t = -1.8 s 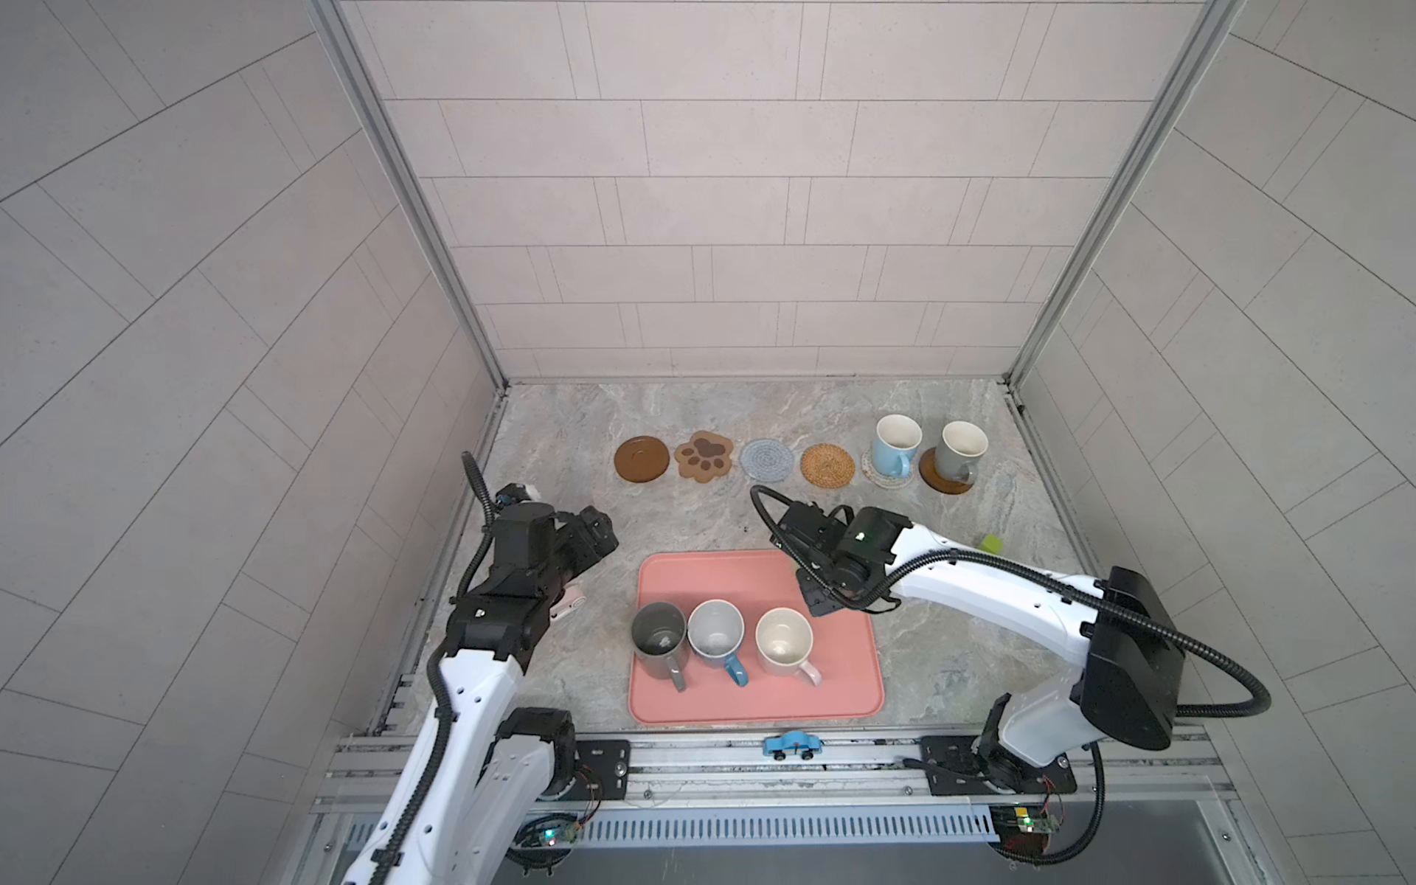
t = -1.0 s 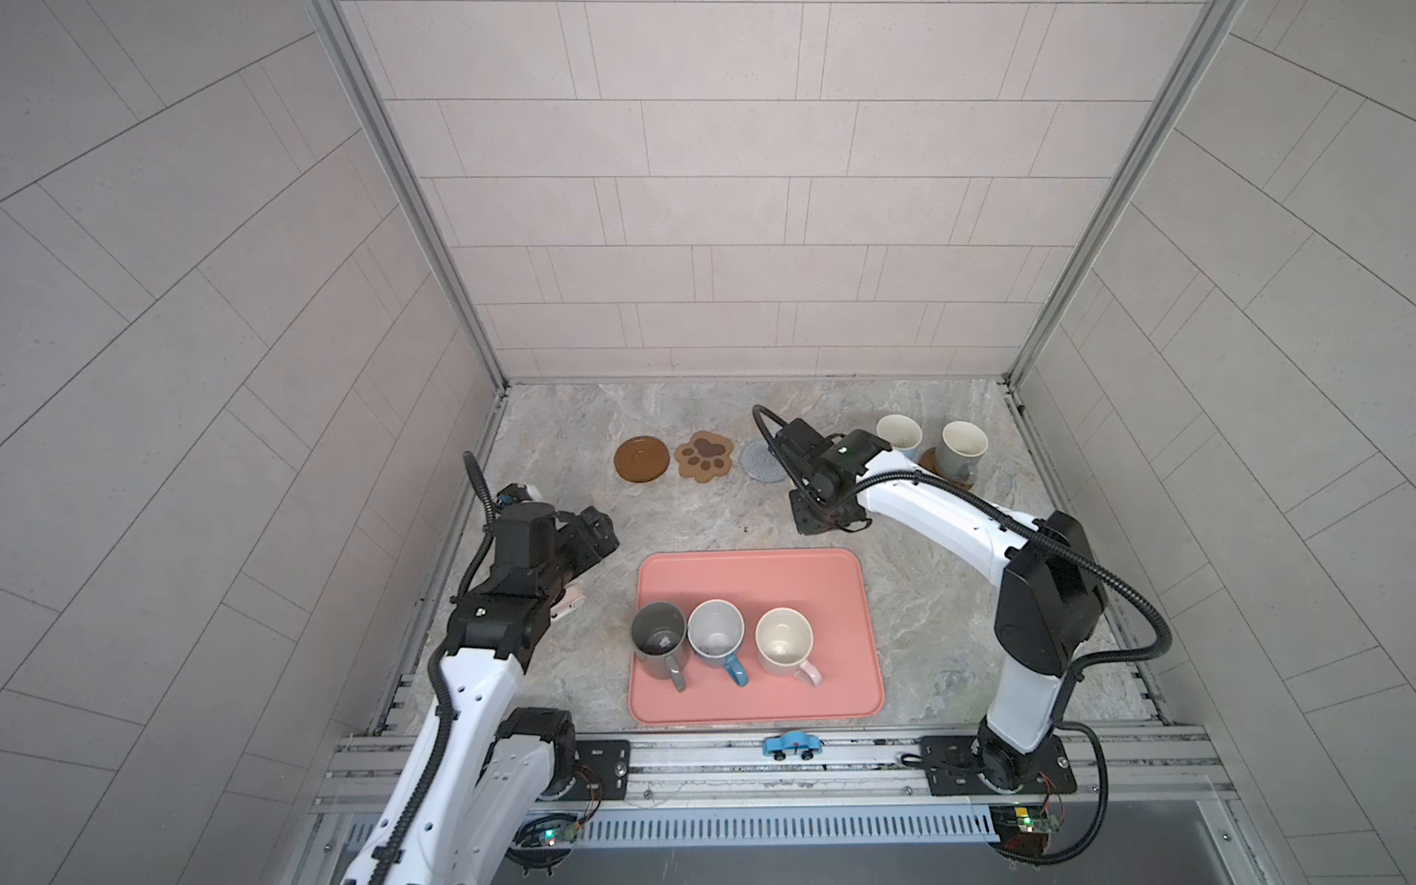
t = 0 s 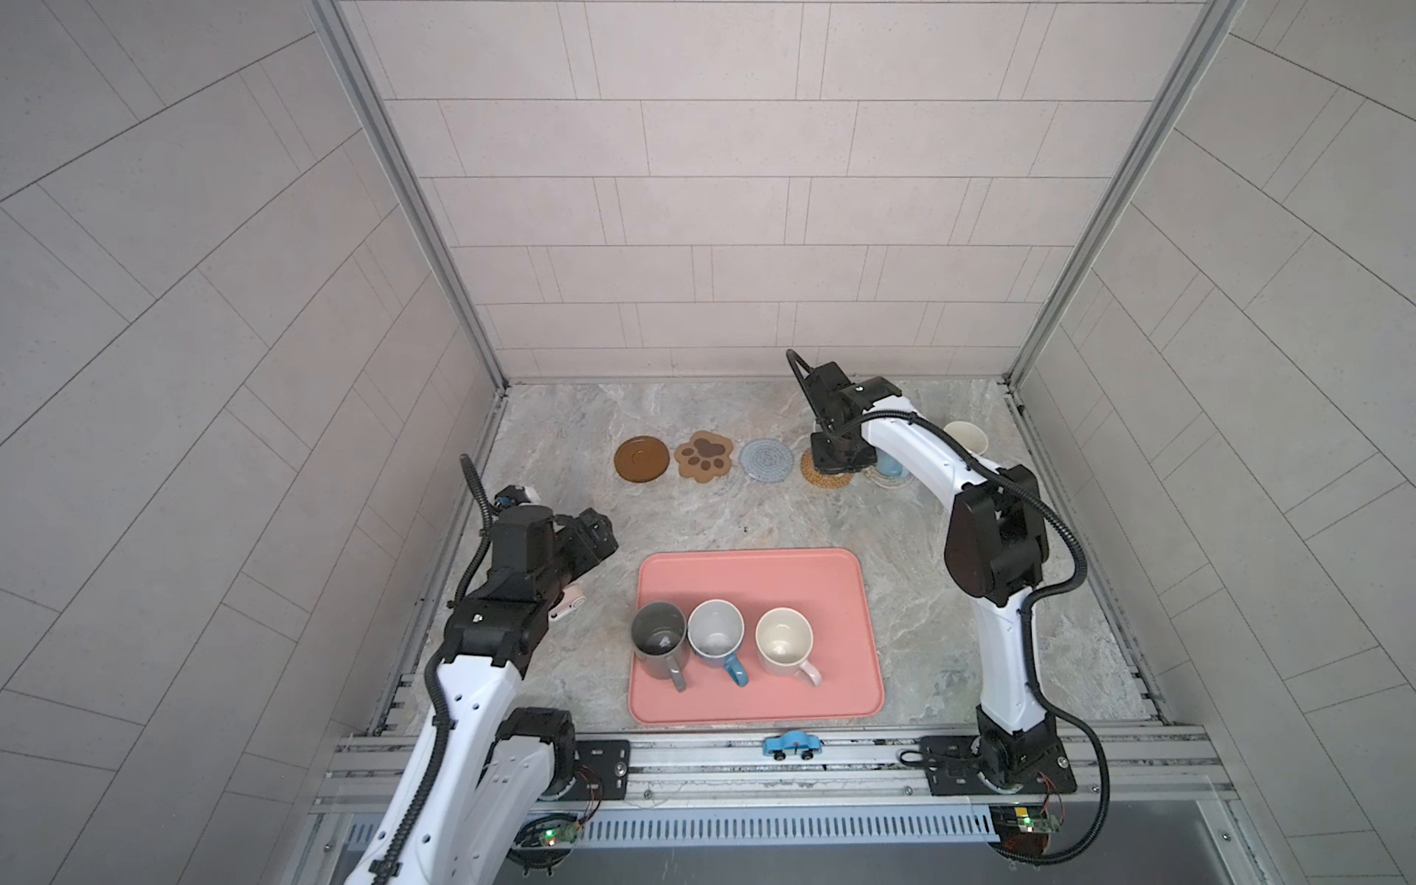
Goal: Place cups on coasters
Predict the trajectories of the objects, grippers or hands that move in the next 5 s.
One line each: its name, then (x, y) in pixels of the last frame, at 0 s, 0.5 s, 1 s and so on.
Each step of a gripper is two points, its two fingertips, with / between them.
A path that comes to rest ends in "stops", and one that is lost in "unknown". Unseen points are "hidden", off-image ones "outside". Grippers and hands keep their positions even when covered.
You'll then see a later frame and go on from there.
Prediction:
right gripper: (832, 460)/(843, 458) (830, 462)/(841, 460) (830, 462)/(841, 460) (828, 463)/(846, 460) (824, 464)/(855, 460) (825, 466)/(863, 460) (818, 578)/(854, 556) (802, 642)/(838, 613) (792, 660)/(823, 634) (786, 663)/(808, 644) (783, 657)/(792, 648)

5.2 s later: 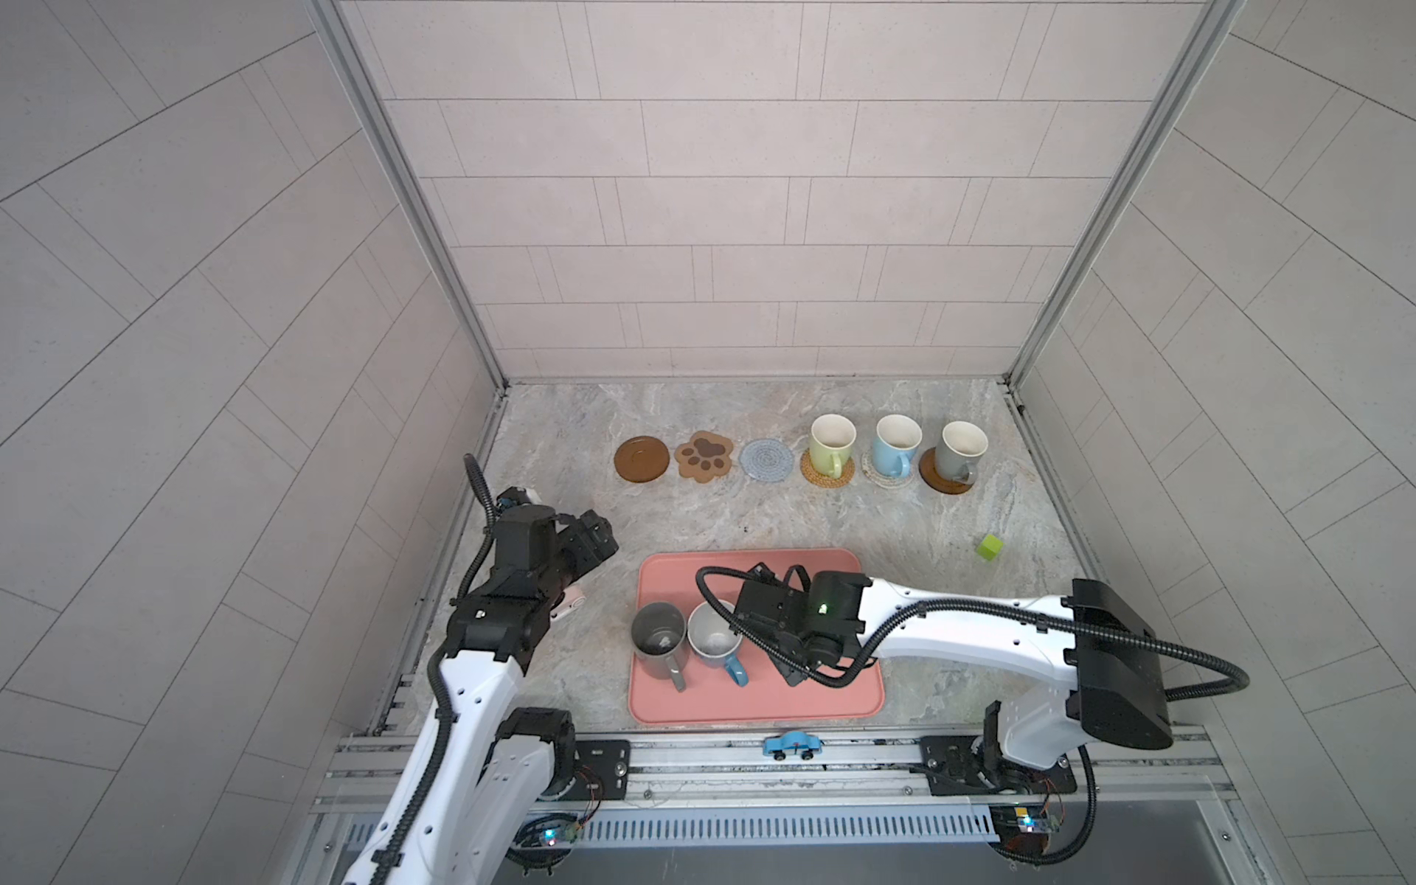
right gripper: (781, 650)/(790, 642) (775, 593)/(785, 586) (768, 533)/(779, 529) (759, 489)/(770, 487) (759, 472)/(770, 470) (760, 463)/(771, 461) stops

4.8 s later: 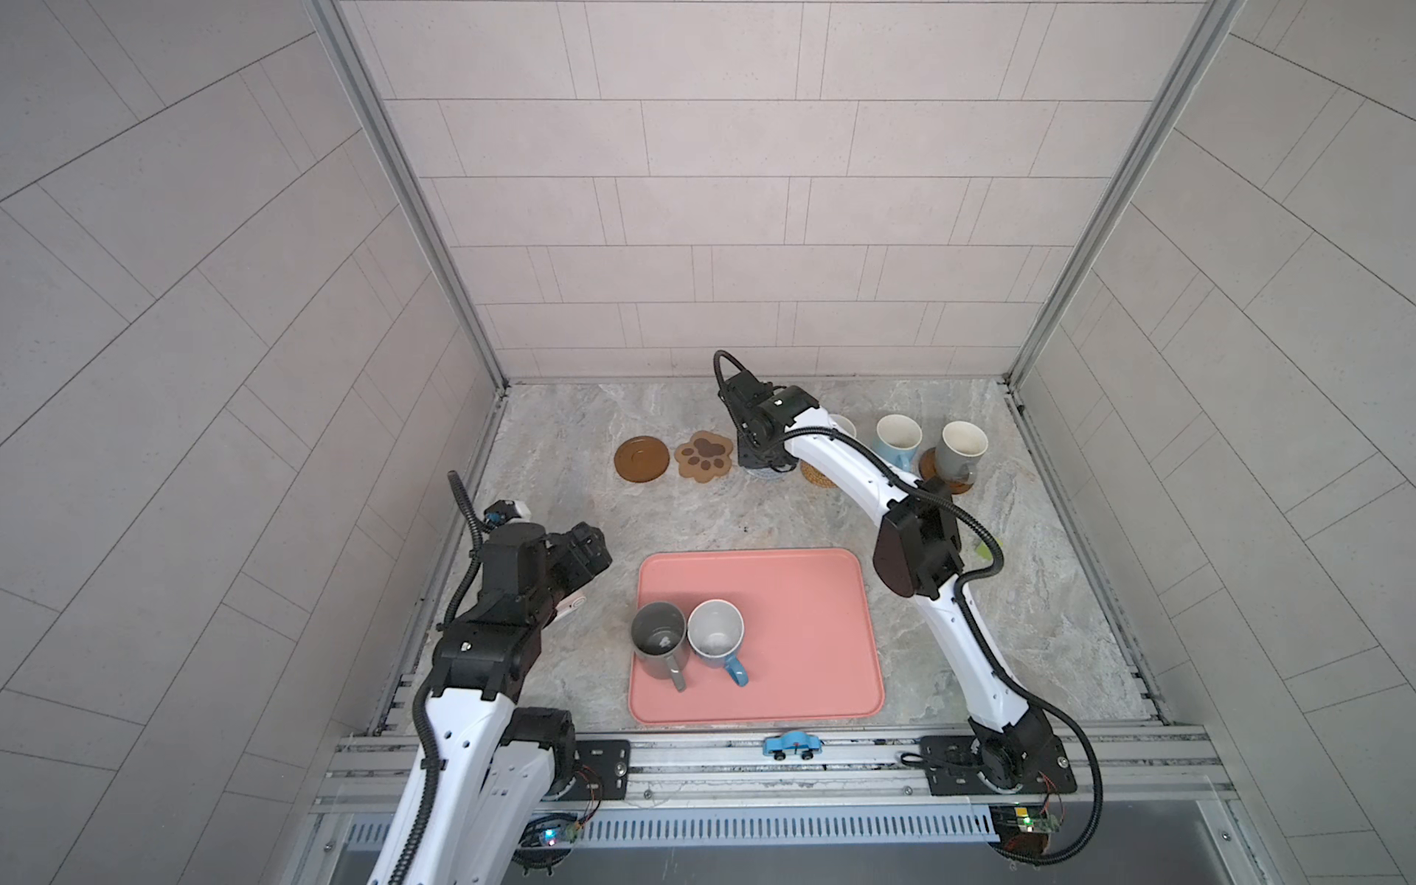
left gripper: (575, 546)/(602, 571) (575, 546)/(602, 571) (575, 547)/(602, 572) (575, 549)/(602, 573) (573, 550)/(600, 575) (573, 554)/(600, 579) (602, 566)/(634, 590) (637, 580)/(677, 602) (693, 627)/(742, 627) (704, 644)/(750, 635) (710, 648)/(746, 639)
right gripper: (761, 458)/(772, 456) (761, 458)/(772, 456) (760, 458)/(774, 456) (759, 458)/(777, 456) (750, 458)/(784, 456) (753, 449)/(792, 447) (782, 457)/(822, 455) (816, 469)/(856, 467) (858, 485)/(898, 485) (883, 491)/(923, 493) (887, 498)/(927, 501)

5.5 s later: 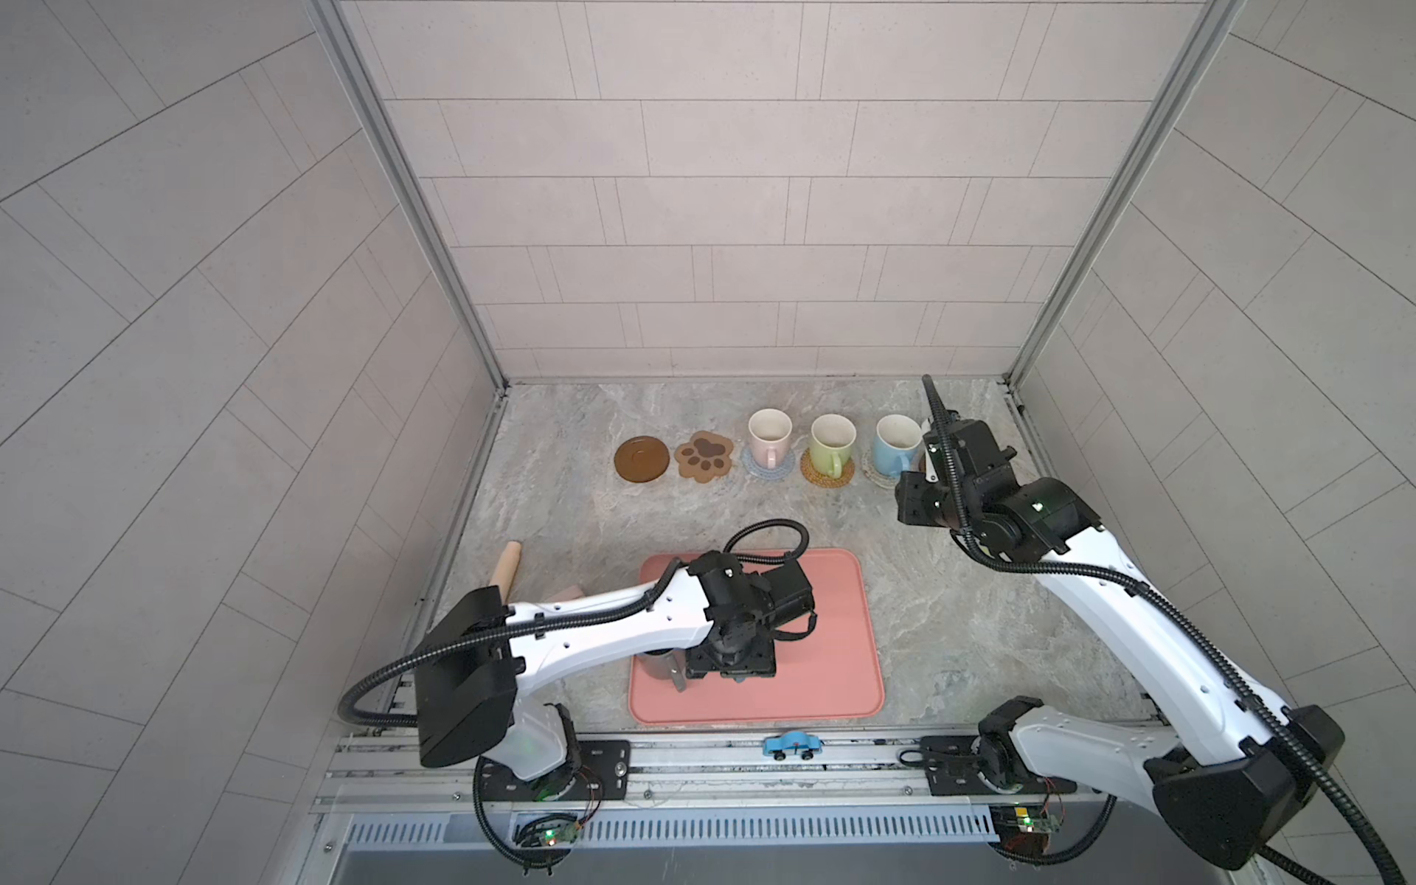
left gripper: (717, 653)/(741, 644) (717, 642)/(735, 636) (717, 631)/(728, 628) (720, 626)/(731, 624) (717, 601)/(728, 599) (706, 543)/(717, 542) (695, 485)/(706, 485) (694, 457)/(705, 457) stops
right gripper: (892, 504)/(931, 509) (898, 508)/(938, 513) (905, 511)/(945, 518) (912, 514)/(952, 522) (919, 517)/(958, 526) (926, 520)/(965, 530) (933, 523)/(971, 534) (937, 528)/(975, 539) stops

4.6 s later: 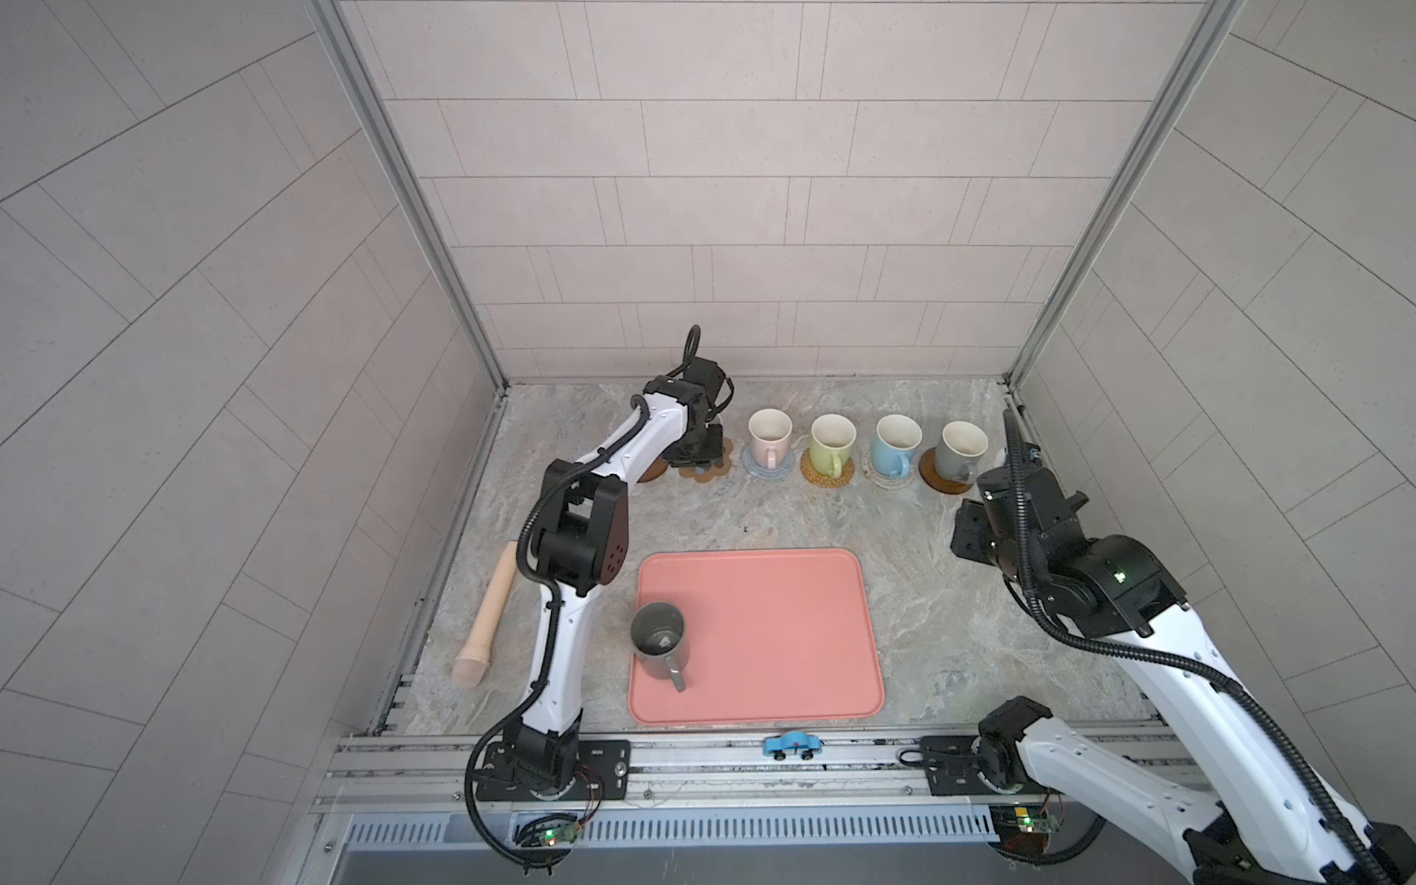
left gripper: (699, 456)/(710, 456) (699, 456)/(710, 456) (697, 458)/(708, 458) (693, 459)/(714, 458) (686, 460)/(721, 458) (678, 446)/(717, 444) (654, 458)/(693, 455) (633, 510)/(675, 508) (608, 575)/(653, 573) (621, 619)/(668, 613) (634, 649)/(681, 640)
right gripper: (942, 531)/(980, 542) (942, 531)/(980, 542) (942, 531)/(980, 542) (942, 531)/(980, 542) (942, 531)/(980, 542) (942, 534)/(980, 545) (936, 533)/(974, 544) (918, 526)/(957, 535) (892, 516)/(931, 522) (879, 507)/(919, 512) (872, 502)/(912, 507)

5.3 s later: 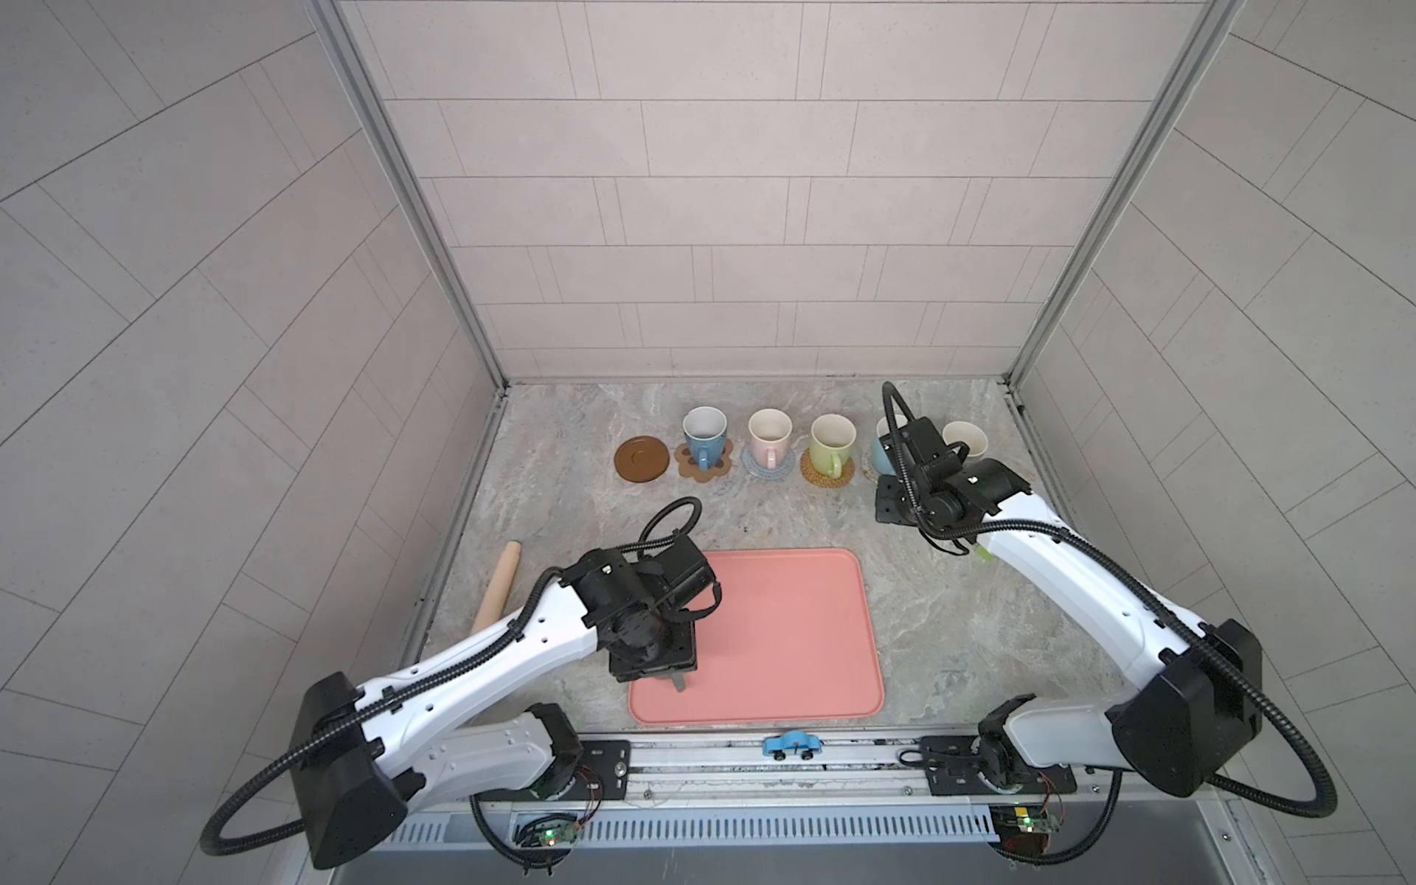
left gripper: (642, 653)/(688, 644) (657, 655)/(673, 650) (658, 641)/(669, 639) (656, 631)/(667, 629) (652, 622)/(663, 620) (648, 611)/(659, 610) (647, 605)/(658, 605) stops

